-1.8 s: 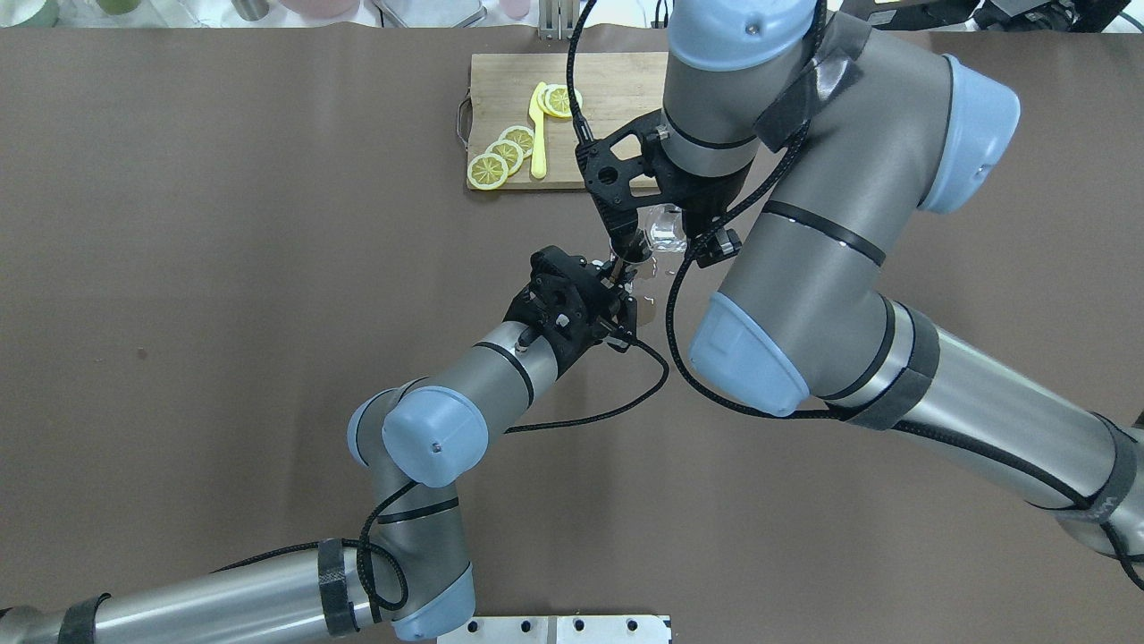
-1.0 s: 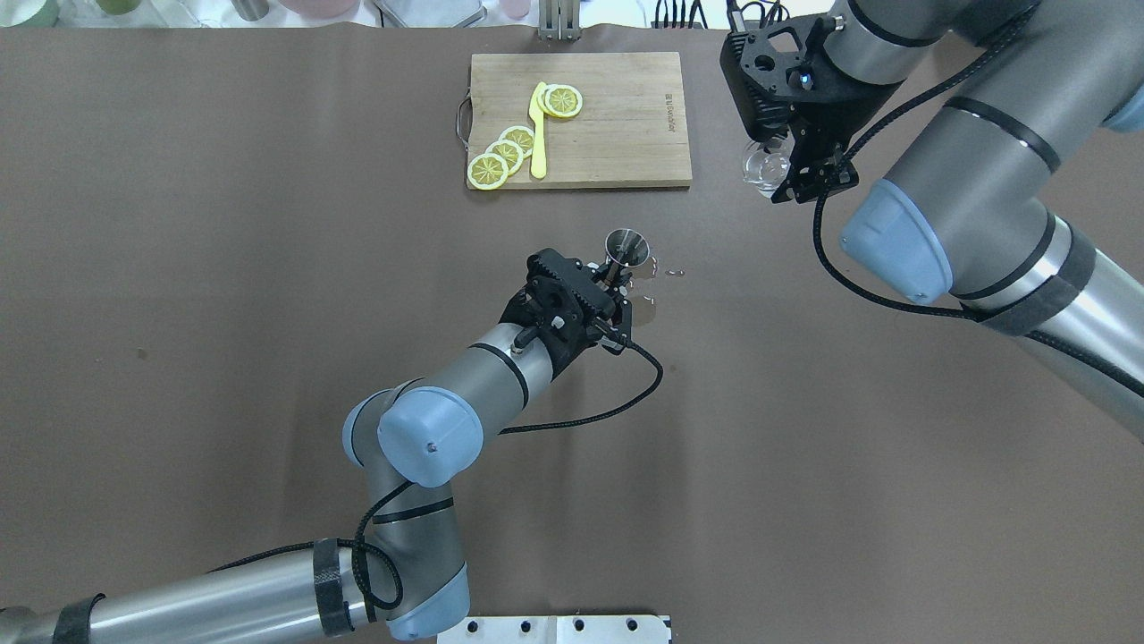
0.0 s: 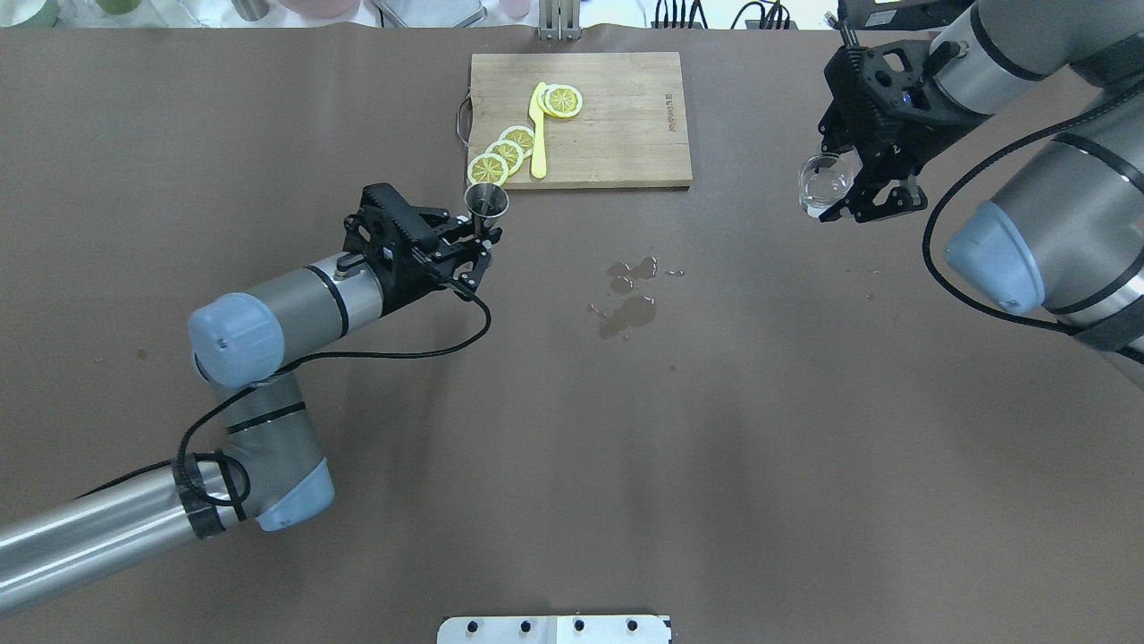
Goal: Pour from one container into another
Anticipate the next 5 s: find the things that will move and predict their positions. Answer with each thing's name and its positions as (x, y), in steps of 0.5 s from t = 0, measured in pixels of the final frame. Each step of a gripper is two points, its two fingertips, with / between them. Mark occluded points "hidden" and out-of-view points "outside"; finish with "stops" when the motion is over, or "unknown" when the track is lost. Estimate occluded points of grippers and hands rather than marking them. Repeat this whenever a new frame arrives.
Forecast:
metal jigger: (488, 215) (378, 215) (286, 239) (196, 266) (115, 234) (71, 226) (93, 262) (131, 303) (139, 322) (144, 341) (151, 360)
small clear glass cup: (828, 184) (876, 184) (909, 198) (939, 212) (960, 225) (966, 223) (950, 203) (929, 210) (925, 233) (926, 256) (929, 266)
robot's left gripper: (488, 220)/(498, 231) (387, 211)/(396, 223) (278, 249)/(286, 261) (216, 260)/(224, 272) (125, 224)/(136, 235) (73, 214)/(86, 222) (105, 251)/(118, 258) (152, 297)/(165, 302) (151, 310)/(165, 314) (153, 331)/(167, 333) (158, 347)/(178, 350)
robot's right gripper: (825, 216)/(810, 178) (872, 217)/(858, 179) (904, 211)/(889, 177) (933, 239)/(917, 205) (957, 261)/(941, 228) (958, 245)/(949, 213) (940, 224)/(937, 194) (914, 228)/(916, 197) (908, 254)/(909, 224) (912, 275)/(912, 244) (916, 285)/(915, 254)

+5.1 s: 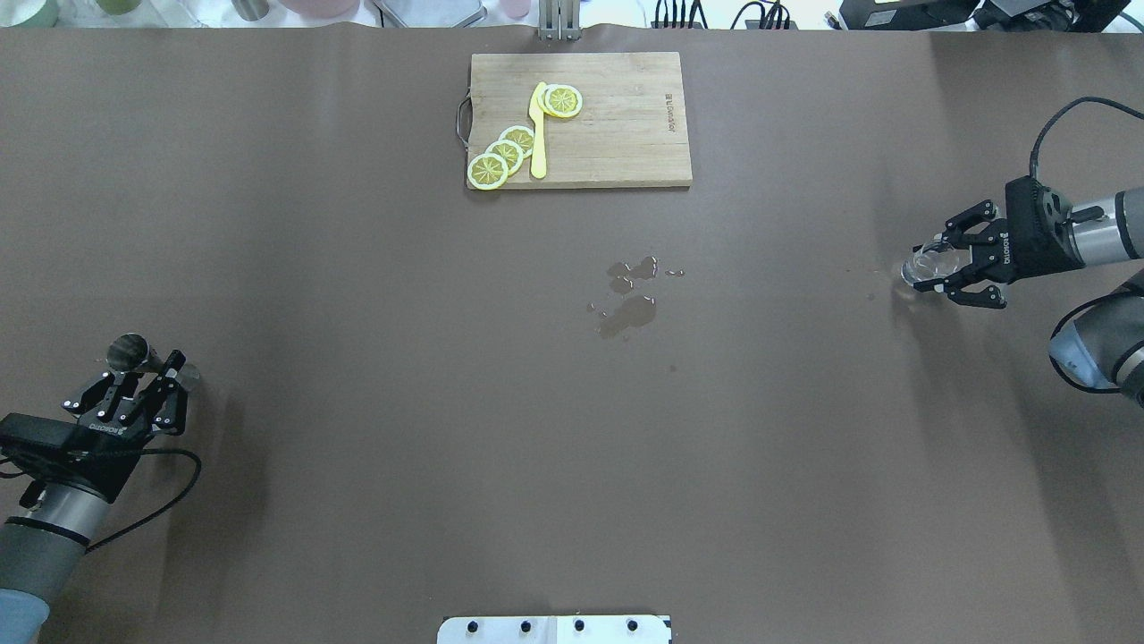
robot's left gripper: (157, 348)/(181, 353) (139, 352)/(191, 361) (97, 362)/(164, 377) (89, 330)/(150, 349) (43, 283)/(101, 301) outside/(40, 244) outside outside outside outside outside
robot's right gripper: (916, 285)/(916, 255) (914, 290)/(913, 259) (908, 295)/(907, 264) (904, 296)/(903, 265) (909, 307)/(907, 250) (912, 301)/(910, 243) (928, 280)/(927, 221) (963, 202)/(978, 149) (1035, 141)/(1076, 100) (1122, 150)/outside outside

